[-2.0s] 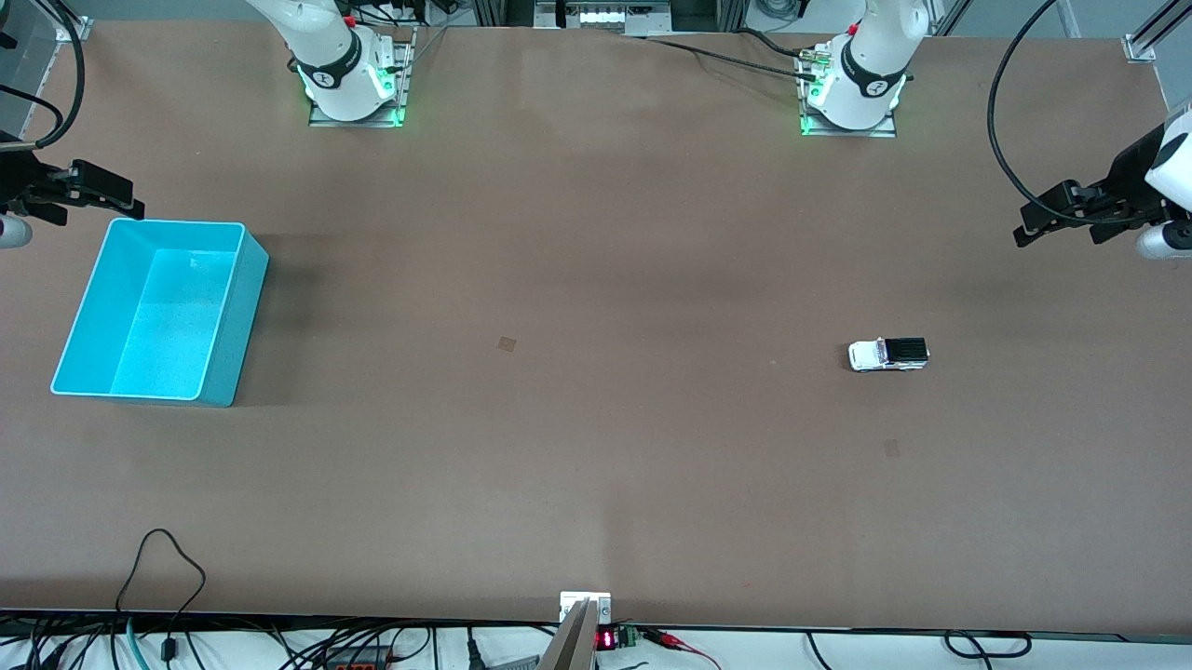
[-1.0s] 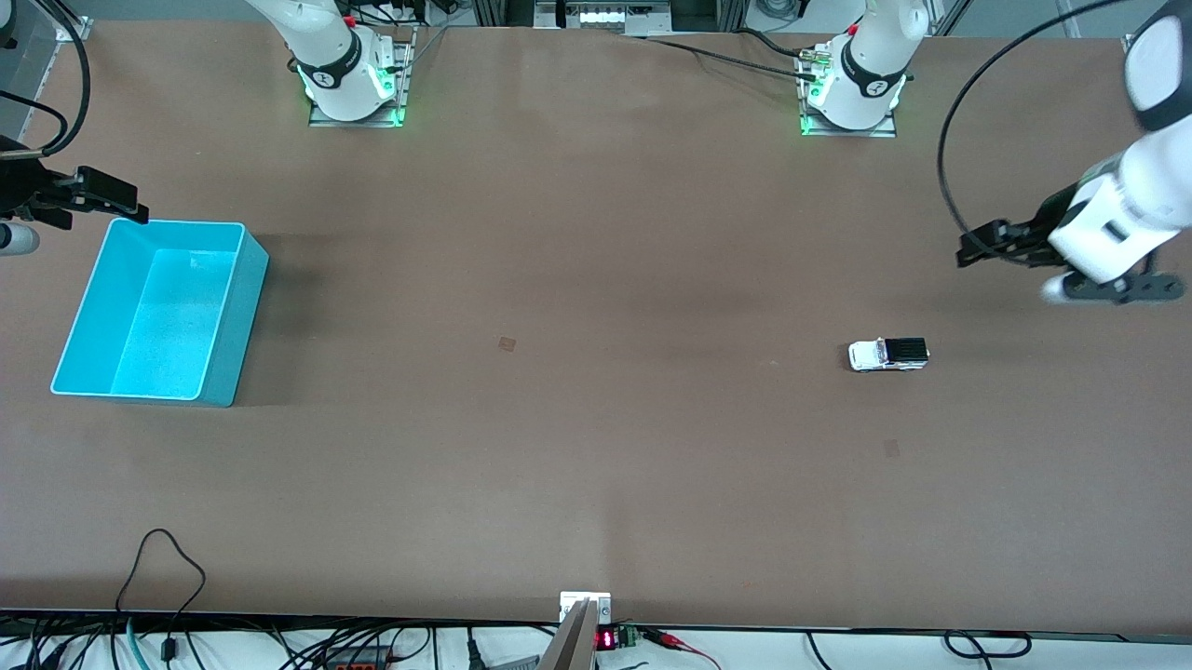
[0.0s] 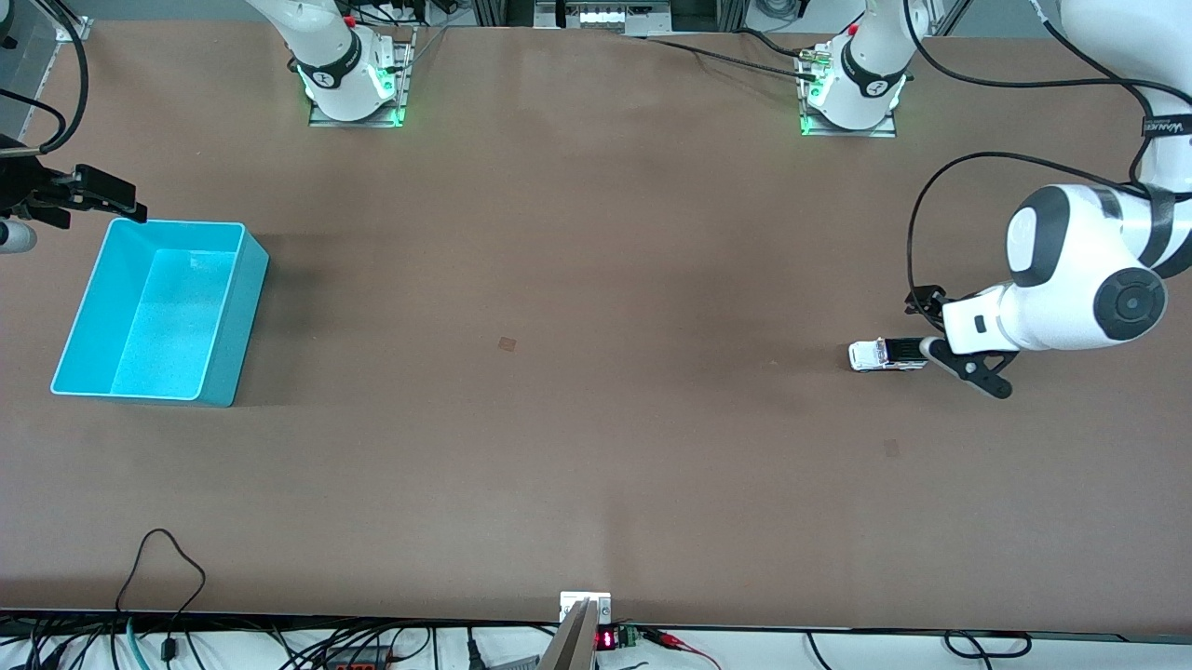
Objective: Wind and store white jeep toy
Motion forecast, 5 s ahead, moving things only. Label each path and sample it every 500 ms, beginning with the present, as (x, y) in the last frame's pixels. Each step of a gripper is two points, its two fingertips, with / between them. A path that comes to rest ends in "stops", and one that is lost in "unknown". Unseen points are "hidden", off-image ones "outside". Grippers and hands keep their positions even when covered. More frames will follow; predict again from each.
robot's left gripper: (910, 309)/(956, 338) (910, 322)/(930, 371) (903, 327)/(908, 375) (904, 325)/(910, 372) (901, 326)/(907, 372) (897, 330)/(903, 376) (896, 332)/(901, 376) (894, 342)/(898, 369) stops
robot's right gripper: (71, 221)/(141, 216) (72, 222)/(142, 217) (72, 224)/(142, 219) (72, 224)/(142, 219) (72, 224)/(142, 219) (73, 225)/(142, 219) (73, 225)/(142, 219) (74, 225)/(145, 219) (80, 223)/(151, 216) (86, 211)/(157, 203) (95, 211)/(166, 201)

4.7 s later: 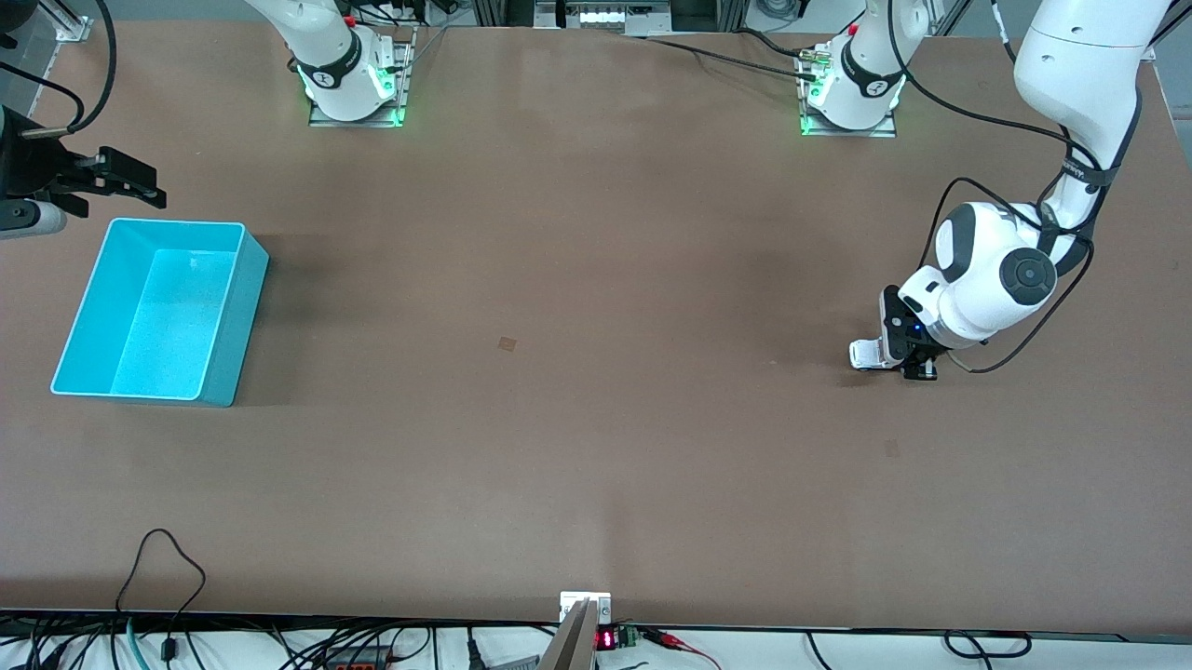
white jeep toy: (888, 354) (899, 354) (910, 354) (926, 354) (949, 356) (972, 357) (985, 357) (991, 357) (997, 356) (984, 356) (929, 357)
robot's left gripper: (894, 343)/(897, 368) (895, 343)/(897, 368) (911, 344)/(914, 369) (931, 345)/(934, 370) (957, 346)/(962, 371) (976, 346)/(981, 371) (990, 347)/(996, 371) (997, 347)/(1002, 371) (1006, 347)/(1011, 371) (995, 334)/(999, 376) (1009, 339)/(1012, 389)

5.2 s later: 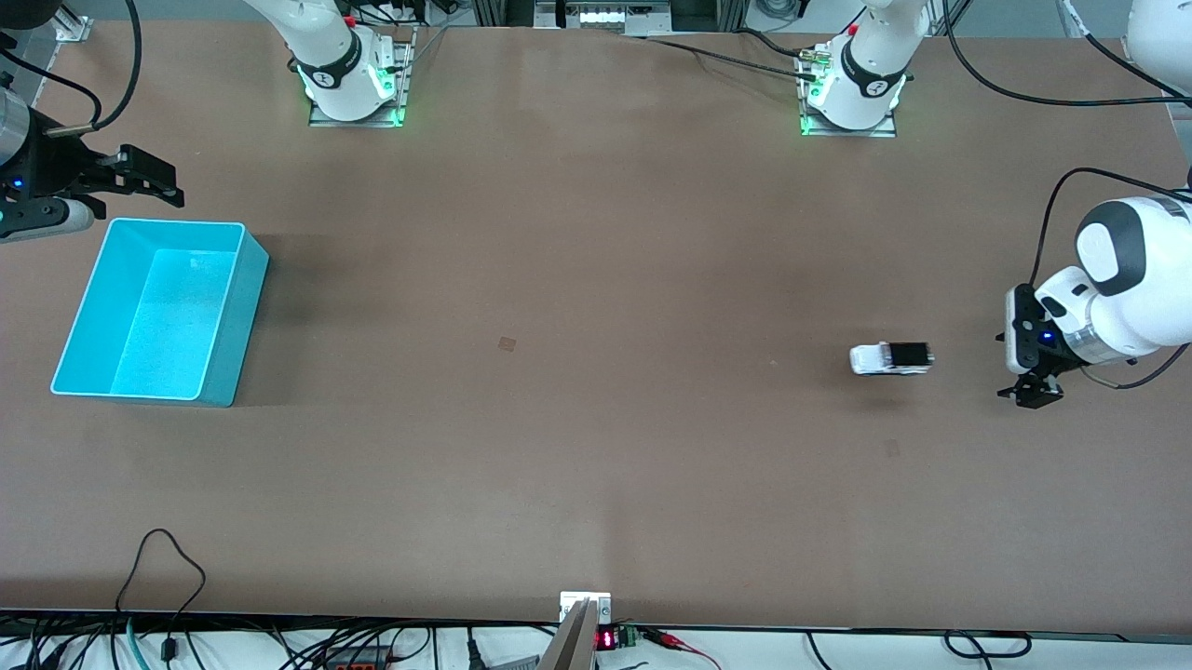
white jeep toy: (892, 357) (782, 360) (651, 362) (514, 363) (383, 363) (291, 363) (276, 363) stops
robot's left gripper: (1001, 341)/(1003, 392) (962, 342)/(960, 395) (919, 330)/(939, 384) (916, 341)/(965, 383) (937, 350)/(1000, 370) (970, 338)/(1036, 346) (988, 342)/(1054, 346) (1010, 321)/(1078, 320) (1014, 309)/(1084, 310) (1019, 275)/(1091, 274) (1012, 268)/(1082, 266)
robot's right gripper: (106, 211)/(177, 200) (106, 211)/(177, 200) (106, 211)/(177, 200) (109, 216)/(179, 205) (114, 222)/(183, 211) (121, 227)/(190, 217) (151, 234)/(214, 221) (186, 256)/(239, 224) (231, 286)/(267, 239) (255, 327)/(271, 275) (258, 354)/(272, 306)

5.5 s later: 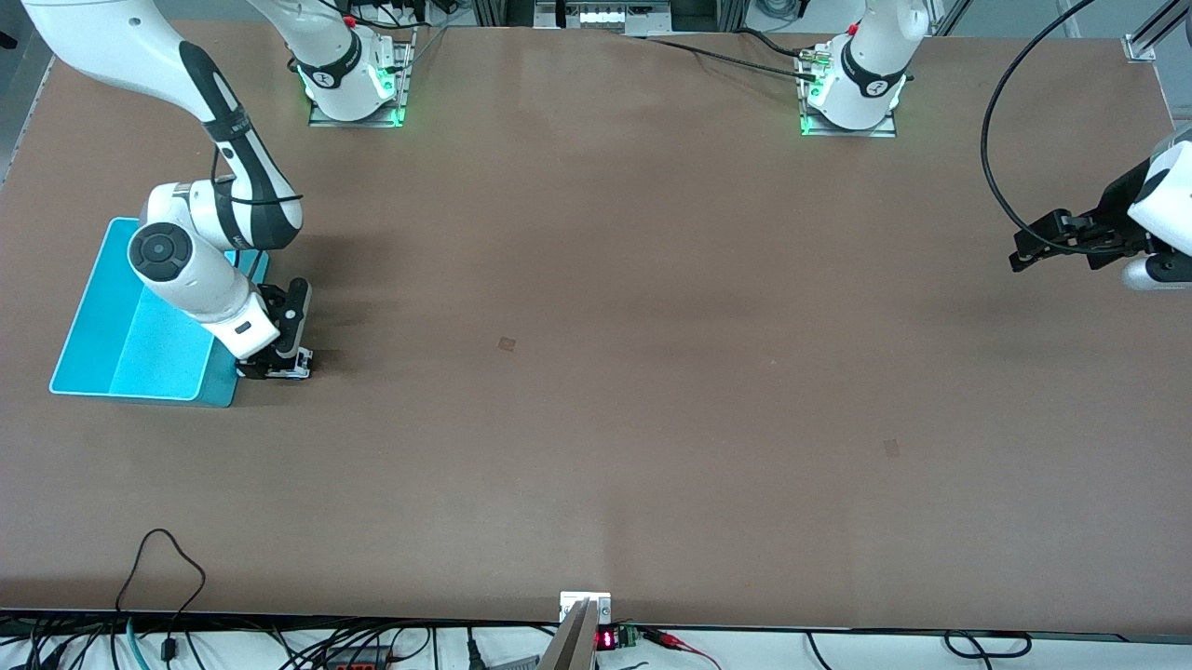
white jeep toy: (276, 363) (276, 361) (275, 359) (267, 357) (259, 356) (189, 322) (150, 286) (181, 290) (191, 294) stops
robot's right gripper: (273, 369)/(285, 323) (280, 373)/(291, 331) (284, 367)/(290, 341) (274, 373)/(287, 349) (260, 375)/(278, 351) (170, 335)/(200, 317) (129, 298)/(160, 292) (163, 301)/(191, 301) (170, 307)/(196, 308) (175, 305)/(201, 307) (173, 304)/(207, 306)

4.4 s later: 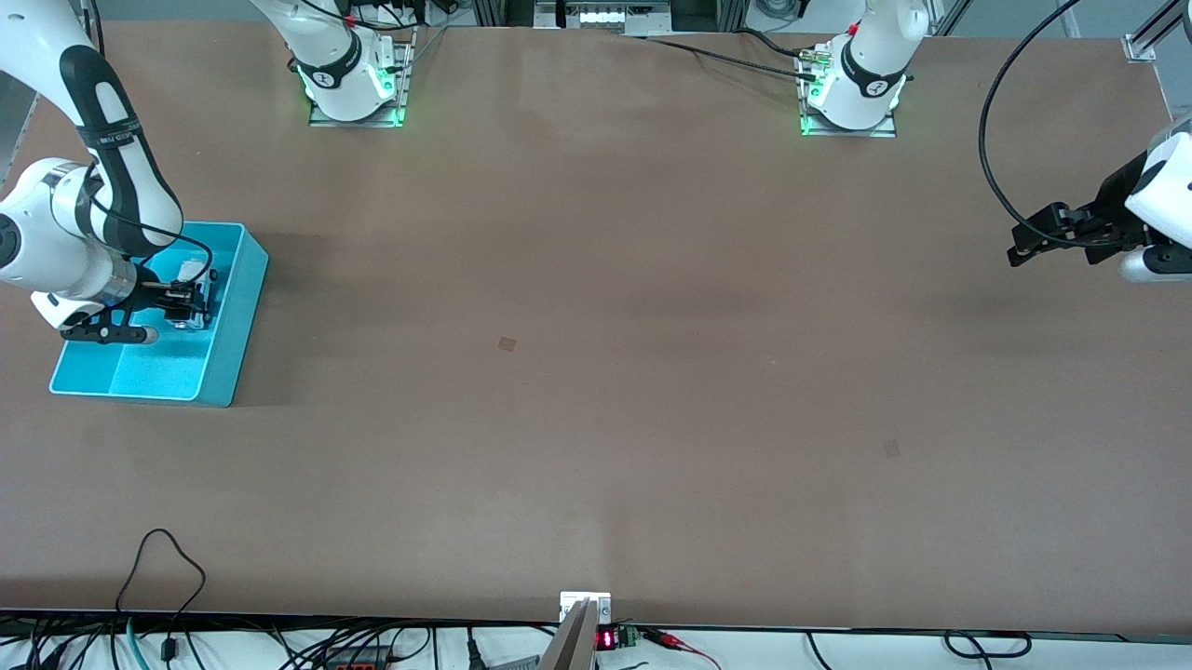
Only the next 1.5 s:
robot's right gripper: (173, 306)/(199, 307) (177, 305)/(204, 306) (158, 303)/(207, 305) (129, 281)/(181, 283)

